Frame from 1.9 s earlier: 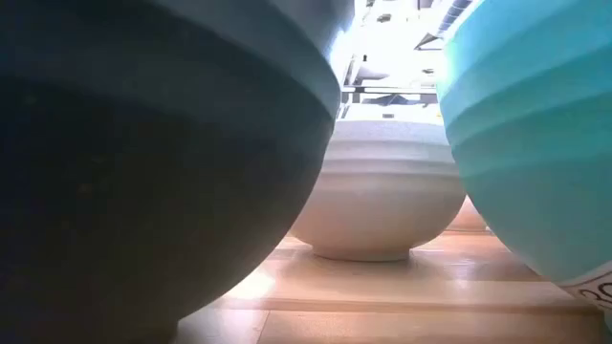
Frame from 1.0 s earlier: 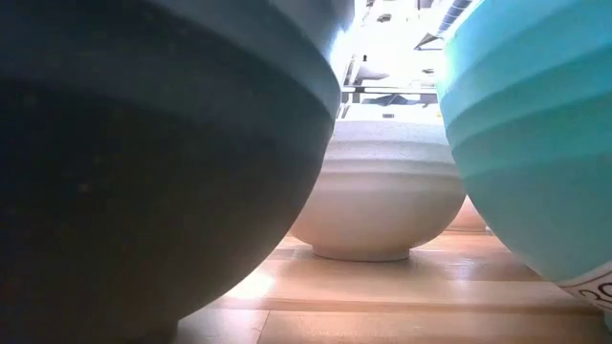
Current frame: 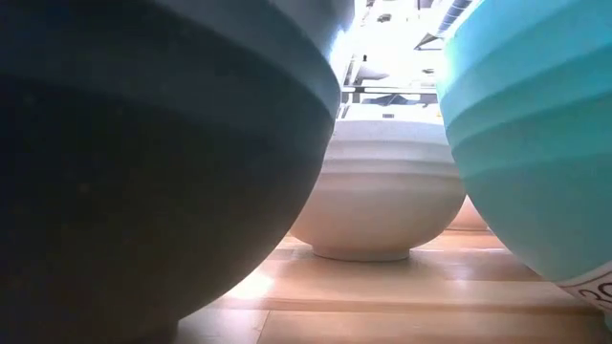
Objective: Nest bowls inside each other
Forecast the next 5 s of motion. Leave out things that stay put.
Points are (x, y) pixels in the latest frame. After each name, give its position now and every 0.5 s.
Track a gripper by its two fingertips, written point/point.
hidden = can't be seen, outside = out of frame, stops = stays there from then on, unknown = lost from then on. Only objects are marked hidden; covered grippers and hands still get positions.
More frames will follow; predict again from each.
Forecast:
right gripper: outside (423, 28)/(430, 38) (432, 45)/(449, 52) (419, 30)/(453, 40) (415, 15)/(434, 34) (414, 15)/(427, 36) (417, 27)/(433, 45) outside outside outside outside

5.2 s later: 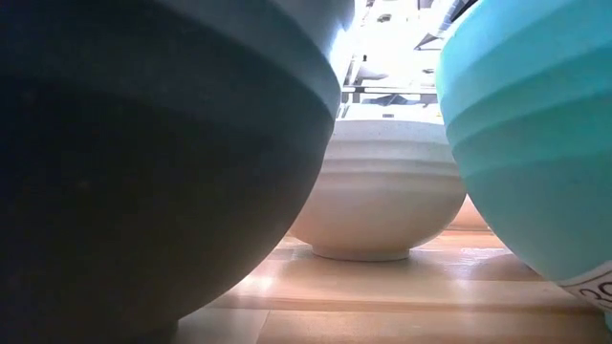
white ribbed bowl: (361, 186) (361, 186) (361, 186) (361, 186) (361, 186) (361, 186) (361, 186) (361, 186) (361, 186) (350, 191) (341, 194)
white ribbed bowl: hidden hidden hidden hidden hidden hidden (327, 27) (348, 50) (390, 75) (360, 126) (339, 156)
left gripper: outside outside outside outside outside outside outside outside outside (287, 110)/(312, 103) (272, 125)/(307, 121)

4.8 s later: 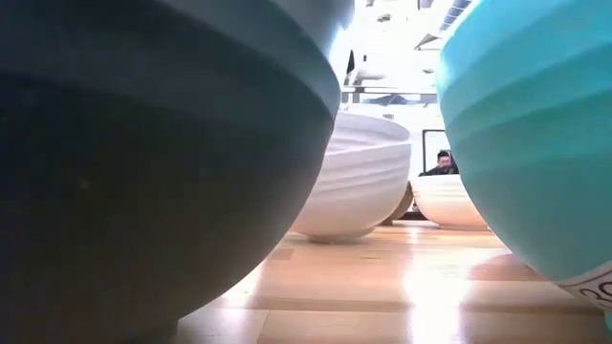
white ribbed bowl: (337, 161) (343, 150) (334, 145) (334, 166) stops

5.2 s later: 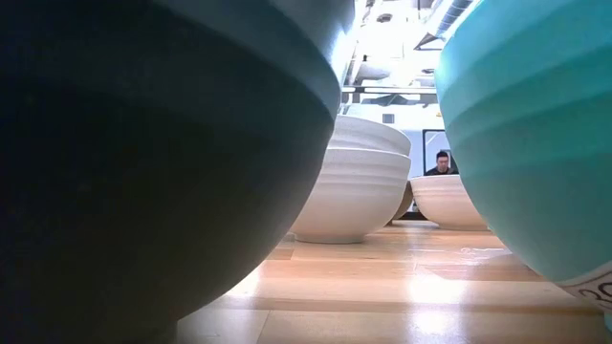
white ribbed bowl: (332, 194) (332, 194) (332, 194) (332, 194) (332, 194) (332, 194) (332, 194) (334, 194) (337, 193) (346, 193) (344, 192)
white ribbed bowl: (334, 166) (334, 166) (334, 166) (334, 166) (334, 166) (334, 166) (334, 166) (335, 169) (338, 174) (346, 173) (345, 170)
pale green bowl: hidden hidden hidden hidden hidden (327, 42) (343, 64) (349, 102) (340, 141) (348, 133) (346, 150)
left gripper: outside outside outside outside outside outside (289, 65)/(304, 63) (285, 91)/(301, 89) (279, 134)/(296, 132) (282, 126)/(304, 125) (290, 118)/(335, 118)

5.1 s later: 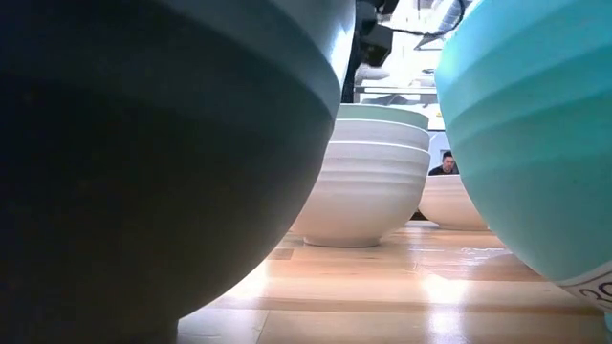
off-white ribbed bowl: (463, 201) (463, 201) (463, 201) (463, 201) (463, 201) (463, 201) (453, 146) (410, 53) (370, 25) (359, 37) (357, 58)
left gripper: (292, 117)/(342, 117) (318, 69)/(367, 60) (365, 61)/(373, 39) outside outside outside outside outside outside outside outside
right gripper: outside outside outside outside outside outside outside (438, 69)/(449, 76) (396, 58)/(406, 68) (391, 64)/(403, 73) (396, 74)/(409, 83)

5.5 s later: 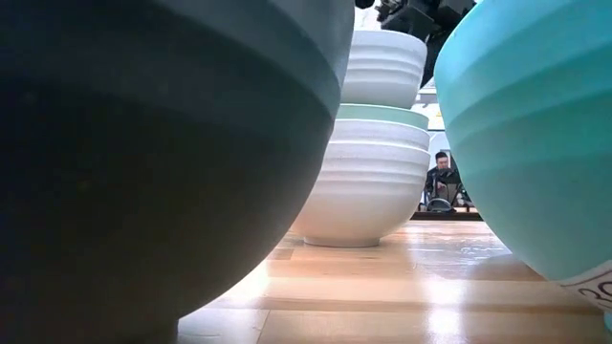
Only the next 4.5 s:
off-white ribbed bowl: (354, 80) (341, 123) stops
right gripper: (402, 84)/(415, 92) (381, 96)/(421, 107) (403, 80)/(446, 88) (397, 76)/(425, 86) (406, 75)/(447, 84) (407, 74)/(448, 84) (409, 70)/(451, 80) (422, 65)/(465, 75) (439, 62)/(483, 73) outside

